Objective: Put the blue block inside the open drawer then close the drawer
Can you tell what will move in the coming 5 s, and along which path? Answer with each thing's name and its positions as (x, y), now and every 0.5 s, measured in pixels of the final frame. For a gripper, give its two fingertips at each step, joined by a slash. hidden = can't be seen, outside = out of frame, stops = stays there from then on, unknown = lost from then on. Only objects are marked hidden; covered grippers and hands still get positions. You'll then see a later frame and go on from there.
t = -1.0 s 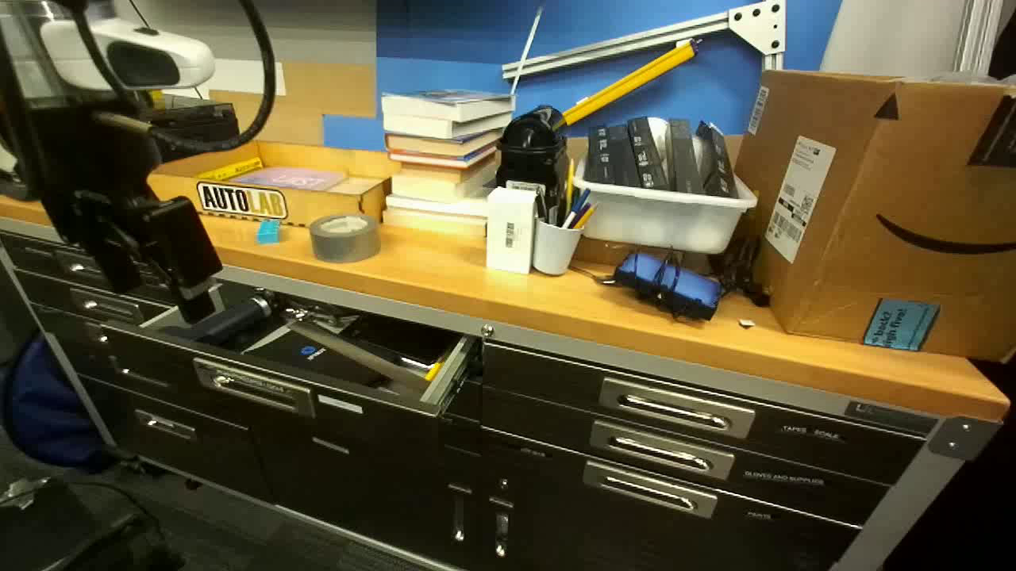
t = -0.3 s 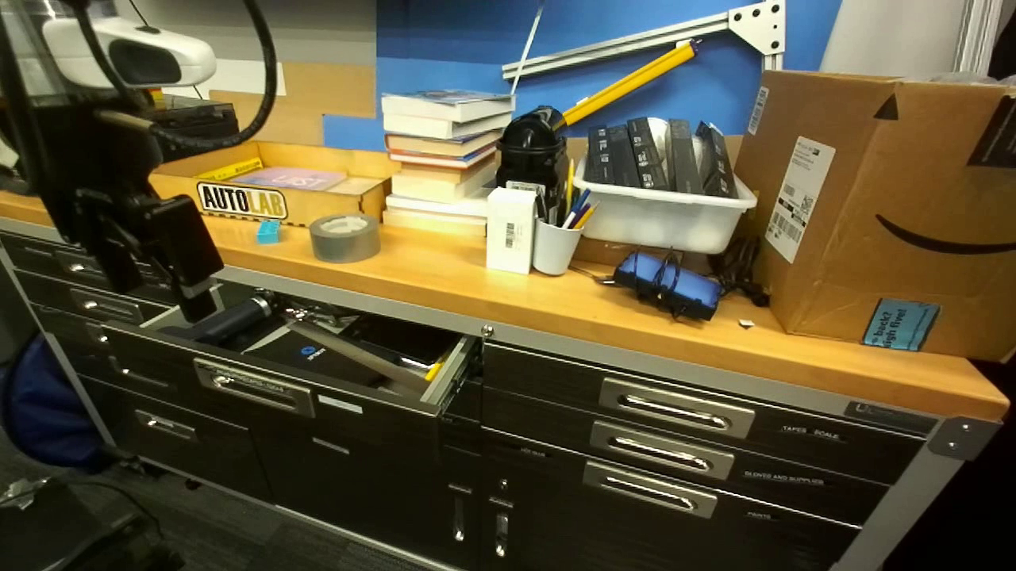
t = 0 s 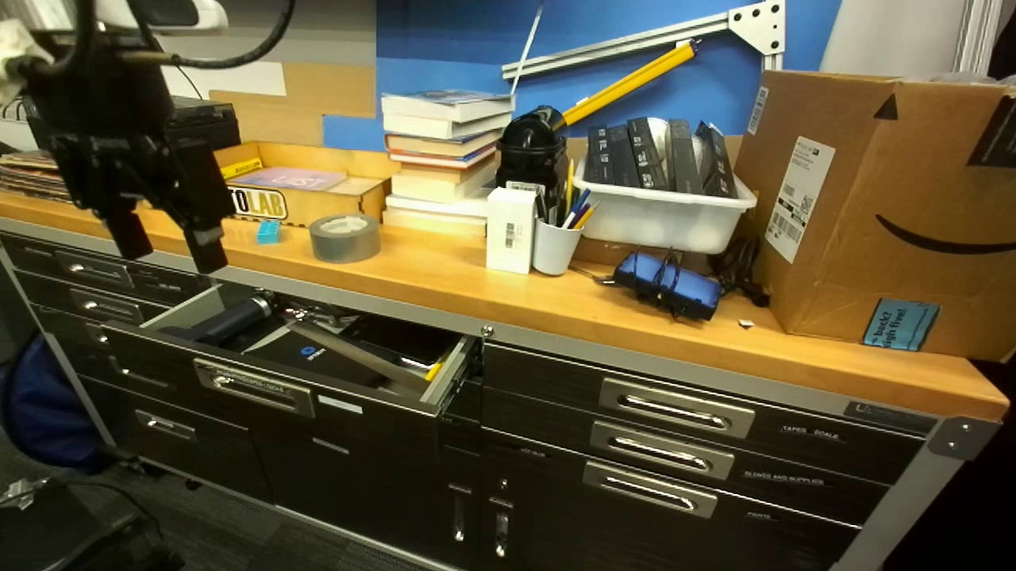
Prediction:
blue block: (268, 232) (268, 232) (268, 232) (268, 232) (268, 232) (269, 231) (273, 230) (277, 254) (281, 306) (289, 353) (343, 337)
gripper: (215, 270)/(146, 259) (244, 218)/(170, 220) (268, 222)/(204, 224) (288, 221)/(235, 223) (293, 224)/(247, 225) (300, 237)/(257, 237) (290, 236)/(272, 236) (281, 233)/(263, 232) (283, 277)/(265, 276) (289, 342)/(267, 336) (296, 334)/(257, 323)

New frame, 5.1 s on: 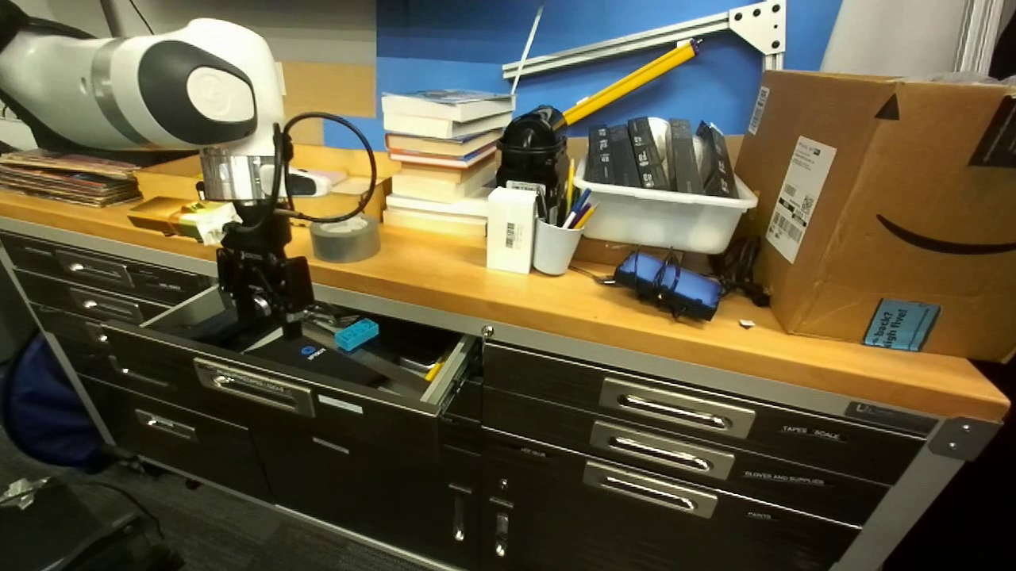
black drawer with metal handle: (299, 358) (299, 358) (299, 358) (301, 357) (306, 354) (311, 351) (317, 347) (323, 343) (329, 339) (334, 336) (339, 334)
gripper: (294, 339)/(252, 327) (282, 398)/(235, 381) (285, 426)/(238, 406) (307, 413)/(270, 392) (324, 399)/(291, 380) (335, 391)/(301, 377) (335, 390)/(299, 376) (336, 387)/(306, 374) (340, 365)/(331, 346) (334, 365)/(340, 345) (330, 343)/(322, 326)

